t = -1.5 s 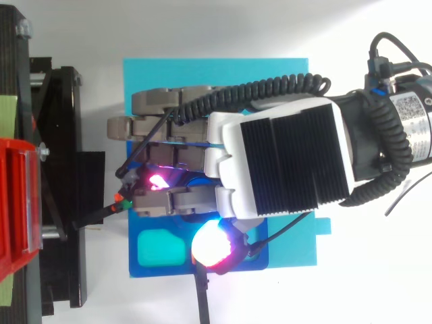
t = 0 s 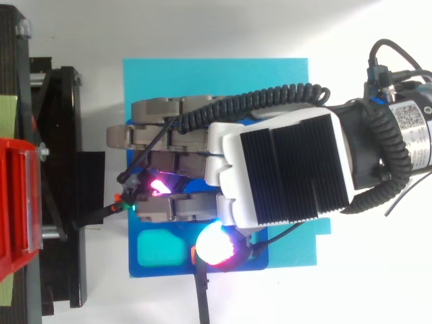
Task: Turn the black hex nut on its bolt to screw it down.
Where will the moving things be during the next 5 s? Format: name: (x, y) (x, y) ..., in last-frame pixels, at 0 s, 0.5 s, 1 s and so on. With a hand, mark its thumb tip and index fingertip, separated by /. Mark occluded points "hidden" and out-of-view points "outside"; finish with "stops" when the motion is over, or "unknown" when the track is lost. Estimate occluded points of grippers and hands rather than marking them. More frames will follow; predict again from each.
five-fingered robot hand: (210, 243)/(140, 209) (209, 243)/(142, 209) (209, 243)/(143, 209) (208, 250)/(139, 209) (212, 263)/(133, 211) (256, 261)/(171, 201) (315, 259)/(232, 191) (364, 272)/(283, 191) (404, 284)/(324, 192) stops

